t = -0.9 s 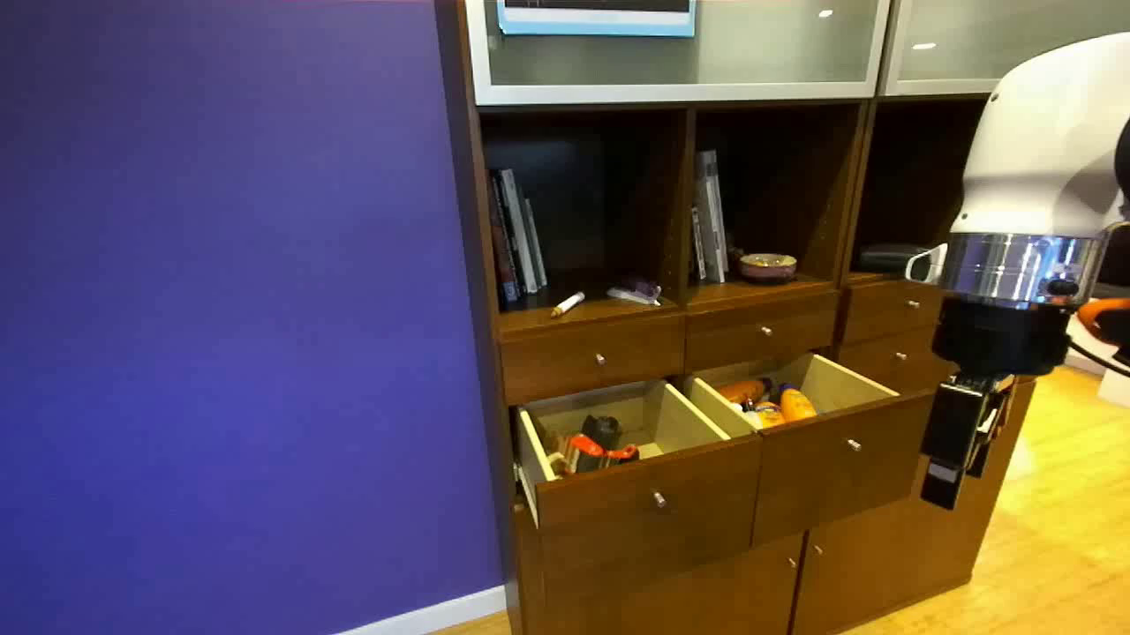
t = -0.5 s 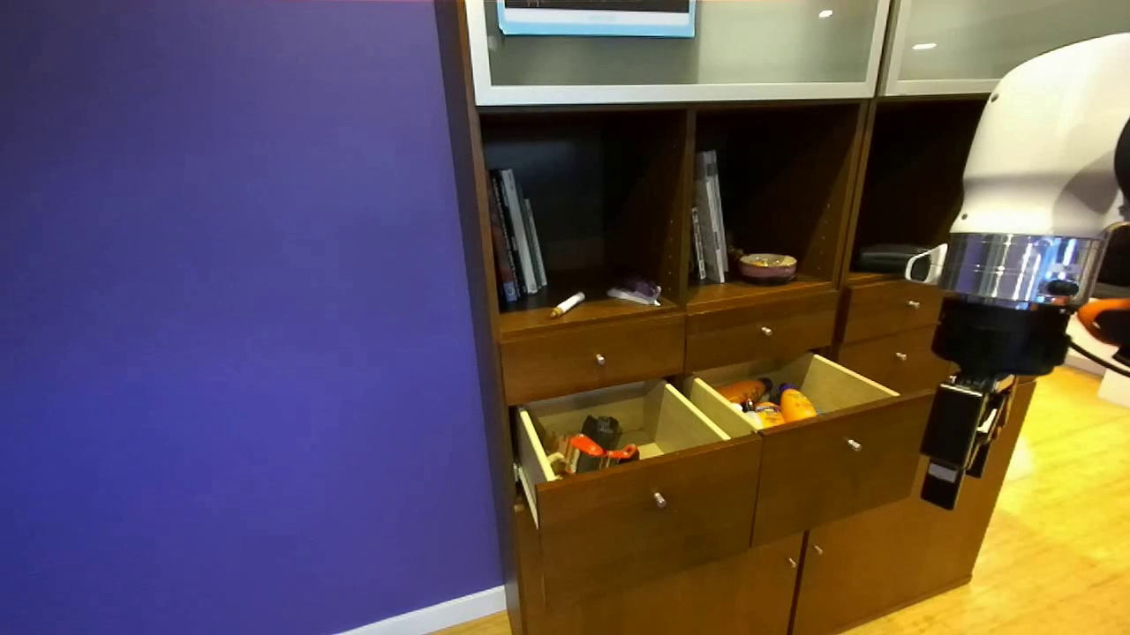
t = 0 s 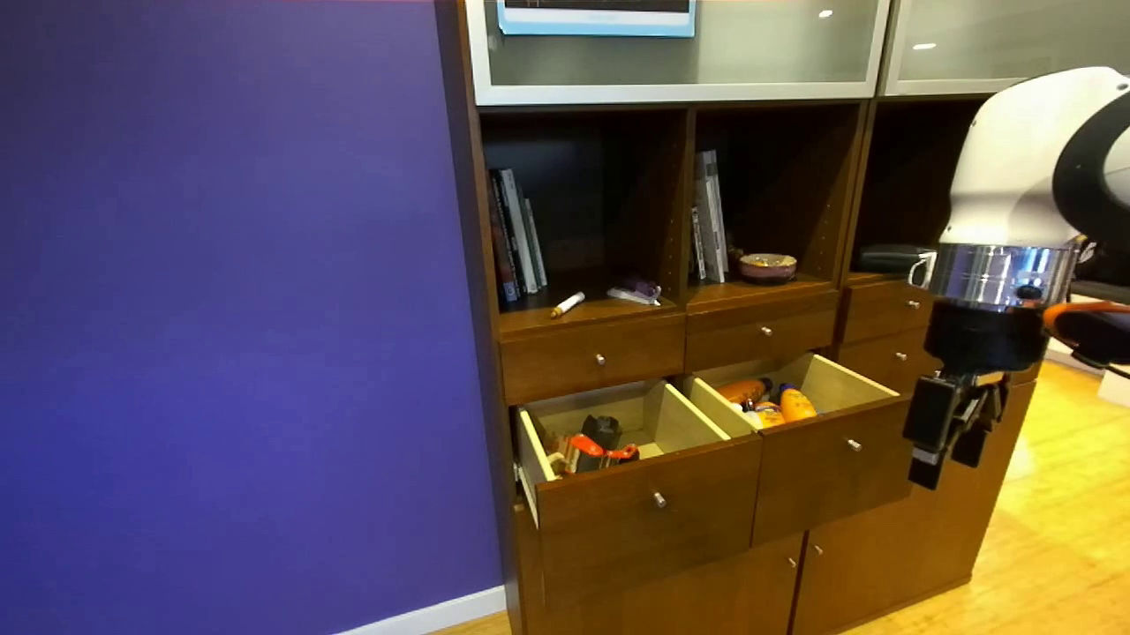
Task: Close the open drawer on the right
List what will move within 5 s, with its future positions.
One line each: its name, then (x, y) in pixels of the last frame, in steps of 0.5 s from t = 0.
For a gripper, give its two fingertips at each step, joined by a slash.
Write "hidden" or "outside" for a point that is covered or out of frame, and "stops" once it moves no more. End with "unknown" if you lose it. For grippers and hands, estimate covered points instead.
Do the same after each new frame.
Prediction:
brown wooden drawer: (816, 441) (816, 441) (816, 441) (816, 441) (814, 440) (801, 432) (790, 425) (786, 421) (781, 417) (769, 409) (757, 401)
gripper: (962, 461)/(922, 481) (941, 459)/(894, 476) (938, 460)/(888, 472) (920, 457)/(870, 467) (889, 434)/(842, 444) (860, 423)/(817, 432) (847, 417)/(805, 426) (845, 415)/(804, 424) (828, 408)/(787, 416) (808, 402)/(770, 408) (799, 395)/(762, 402)

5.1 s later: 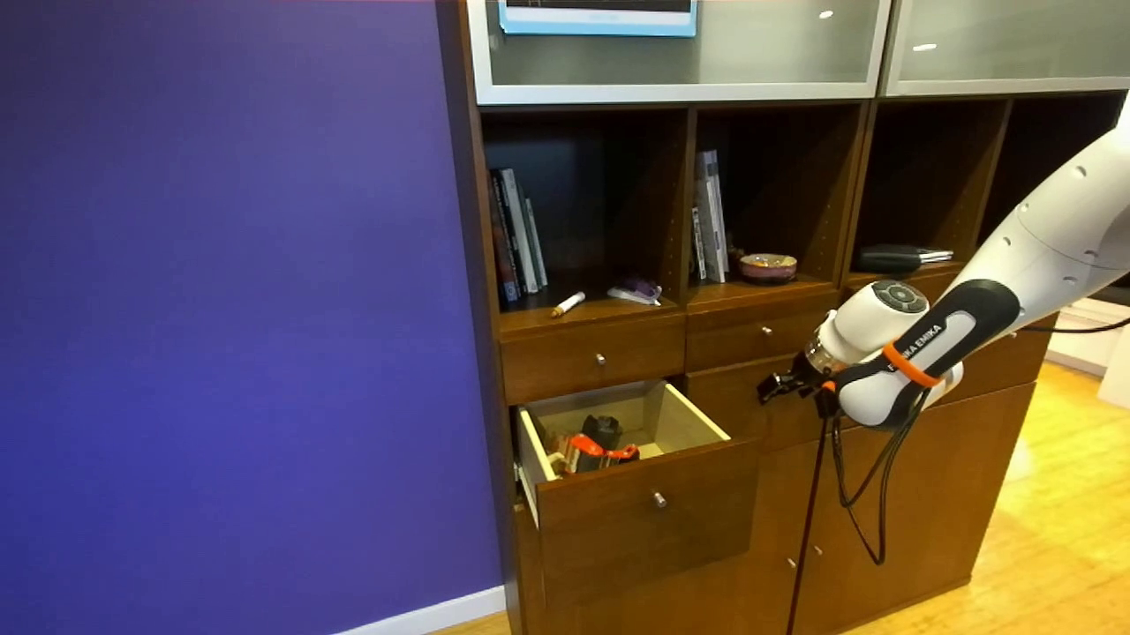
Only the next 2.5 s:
gripper: (799, 395)/(762, 401) (793, 398)/(757, 405) (799, 413)/(761, 421) (839, 385)/(797, 395) (849, 327)/(799, 330) (840, 300)/(782, 295)

